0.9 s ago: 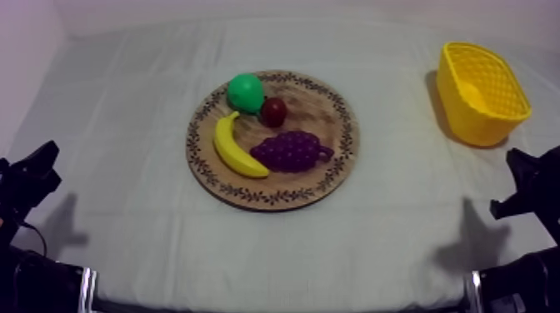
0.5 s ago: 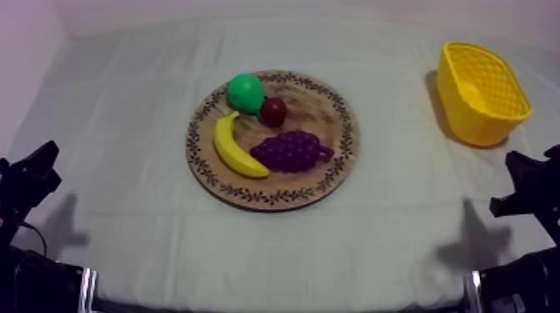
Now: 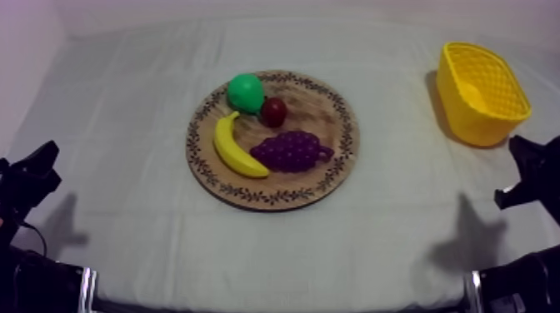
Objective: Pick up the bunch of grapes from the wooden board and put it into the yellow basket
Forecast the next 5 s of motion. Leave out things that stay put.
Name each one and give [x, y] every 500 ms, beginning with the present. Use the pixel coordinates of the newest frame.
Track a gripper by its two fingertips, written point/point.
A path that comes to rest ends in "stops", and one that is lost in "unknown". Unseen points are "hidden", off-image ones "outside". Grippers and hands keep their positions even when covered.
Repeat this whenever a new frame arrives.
purple bunch of grapes: [291, 151] [291, 151] [291, 151] [291, 151] [291, 151] [291, 151] [291, 151] [291, 151] [291, 151] [291, 146] [313, 80]
robot's right gripper: [517, 147]/[517, 147] [522, 78]/[522, 78] [483, 1]/[483, 1] outside [331, 40]/[331, 39] [304, 83]/[304, 83] [299, 115]/[311, 61] [292, 148]/[303, 93] [288, 165]/[299, 117] [289, 162]/[296, 128] [306, 105]/[319, 71]

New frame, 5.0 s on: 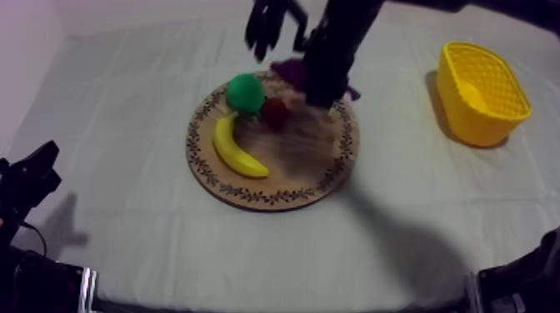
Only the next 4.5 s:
purple bunch of grapes: [313, 80] [429, 8] [483, 34] [507, 59] [484, 82] [467, 90] [462, 90] stops
robot's right gripper: [306, 105]/[319, 71] [403, 11]/outside [492, 22]/[523, 18] [493, 58]/[523, 60] [467, 76]/[500, 77] [464, 64]/[503, 64] [491, 53]/[527, 52] [509, 73]/[544, 67] [504, 118]/[537, 109] [508, 144]/[518, 142]

